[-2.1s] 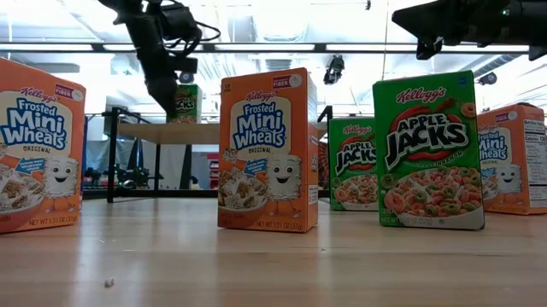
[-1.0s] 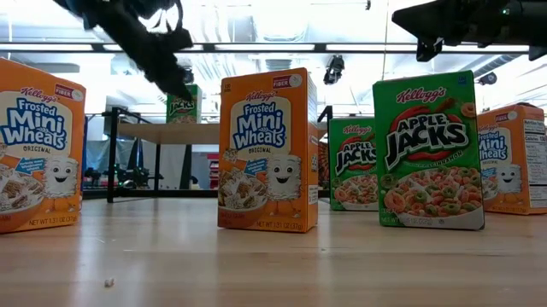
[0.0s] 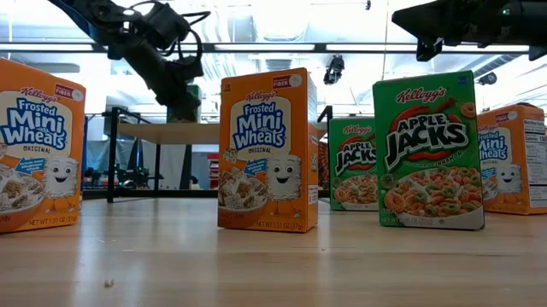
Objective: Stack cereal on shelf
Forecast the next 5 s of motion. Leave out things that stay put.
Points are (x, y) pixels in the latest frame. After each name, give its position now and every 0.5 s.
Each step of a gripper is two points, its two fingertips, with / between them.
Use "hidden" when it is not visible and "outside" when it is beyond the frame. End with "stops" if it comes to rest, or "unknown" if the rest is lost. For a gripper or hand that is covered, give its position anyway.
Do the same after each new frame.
robot's left gripper: (194, 119)/(194, 119) (190, 114)/(190, 114) (202, 64)/(202, 64) (204, 48)/(204, 48) (193, 55)/(193, 55) (187, 60)/(187, 60) (184, 67)/(184, 67) stops
robot's right gripper: (392, 17)/(392, 17) (392, 18)/(392, 18) (392, 21)/(391, 21) (374, 48)/(374, 48) (332, 40)/(332, 40) (285, 33)/(285, 33) (253, 56)/(253, 57) (237, 94)/(237, 94) (238, 106)/(238, 106) (245, 108)/(245, 109) (240, 110)/(240, 110)

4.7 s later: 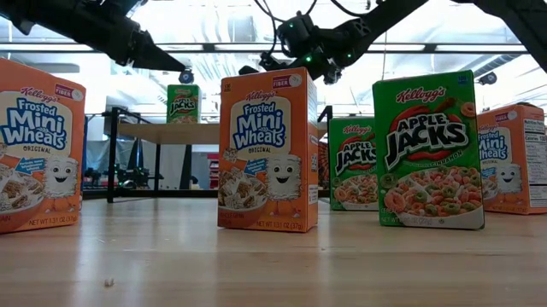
robot's left gripper: (183, 69)/(183, 69) (186, 65)/(186, 65) (209, 48)/(209, 48) (232, 70)/(232, 70) (236, 97)/(236, 97) (233, 111)/(233, 111) (231, 111)/(231, 111) (229, 111)/(229, 111) (238, 109)/(238, 109) (242, 53)/(242, 53) (207, 22)/(207, 22)
robot's right gripper: (246, 109)/(246, 109) (241, 95)/(241, 95) (275, 64)/(276, 64) (316, 60)/(316, 60) (337, 59)/(337, 59) (352, 48)/(352, 48) (365, 42)/(365, 43) (365, 43)/(365, 44) (365, 44)/(365, 44) (366, 50)/(366, 50) (359, 49)/(359, 50)

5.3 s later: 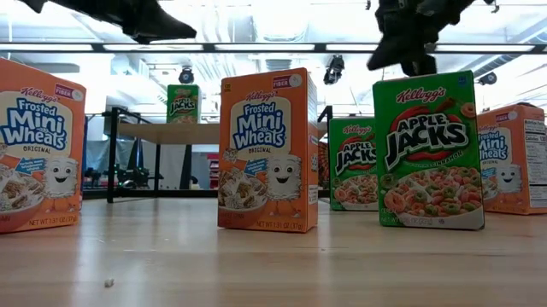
orange Mini Wheats cereal box: (510, 159) (510, 159) (510, 159) (510, 159) (509, 159) (471, 116) (424, 63) (365, 54) (308, 64) (290, 89) (285, 96)
robot's left gripper: (195, 35)/(195, 35) (187, 37)/(187, 37) (181, 43)/(181, 43) stops
robot's right gripper: (368, 68)/(368, 68) (462, 82)/(462, 82) (493, 88)/(501, 91) (481, 108)/(507, 113) (481, 128)/(499, 128) (481, 108)/(497, 111) (431, 33)/(445, 46) (348, 0)/(355, 15) (305, 38)/(312, 45) (285, 66)/(290, 69) (279, 72)/(284, 74)

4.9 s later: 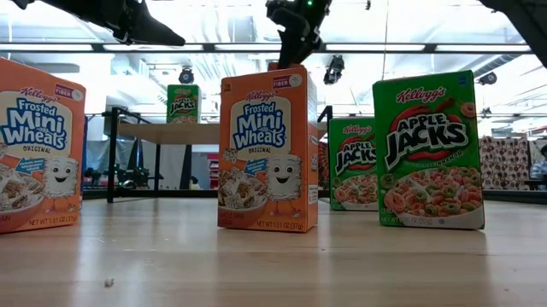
robot's right gripper: (280, 72)/(284, 74) (274, 70)/(281, 72) (277, 41)/(285, 45) (267, 49)/(267, 49) (277, 90)/(277, 90) (275, 102)/(275, 102) (277, 112)/(277, 112) (287, 120)/(287, 120) (289, 119)/(289, 119) (291, 121)/(291, 121) (282, 118)/(282, 118)

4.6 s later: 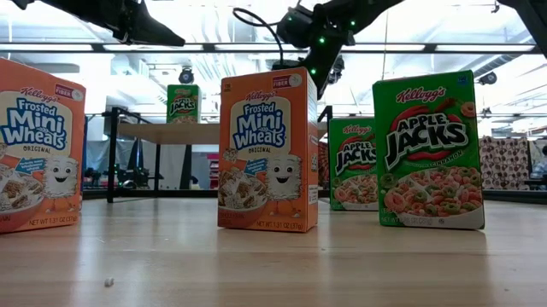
robot's left gripper: (183, 44)/(183, 44) (183, 44)/(183, 44) (183, 44)/(183, 44) (183, 44)/(183, 44) (184, 41)/(184, 41) (176, 76)/(176, 76) (137, 95)/(137, 95) (64, 82)/(68, 81) (31, 110)/(57, 107) (37, 124)/(60, 124) (39, 129)/(52, 130)
robot's right gripper: (292, 121)/(292, 121) (280, 116)/(280, 116) (279, 114)/(279, 114) (268, 102)/(268, 102) (278, 93)/(278, 93) (308, 67)/(308, 67) (330, 38)/(330, 38) stops

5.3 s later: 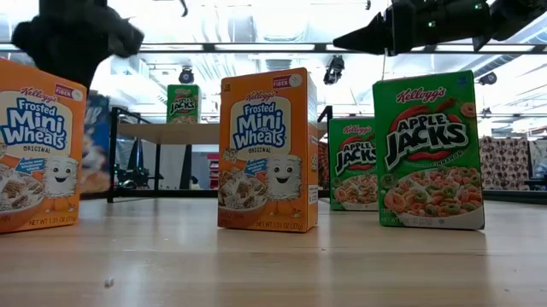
blue Frosted Flakes cereal box: (79, 142) (206, 49) (245, 22) (238, 58) (232, 86) (228, 94) (228, 94) (230, 97) stops
robot's left gripper: (68, 111)/(76, 110) (192, 28)/(194, 23) outside (233, 47)/(231, 48) (226, 71)/(224, 70) (225, 78)/(223, 77) (225, 77)/(224, 77) (227, 77)/(225, 76) (230, 76)/(227, 77) (225, 52)/(224, 50) (229, 31)/(228, 26)

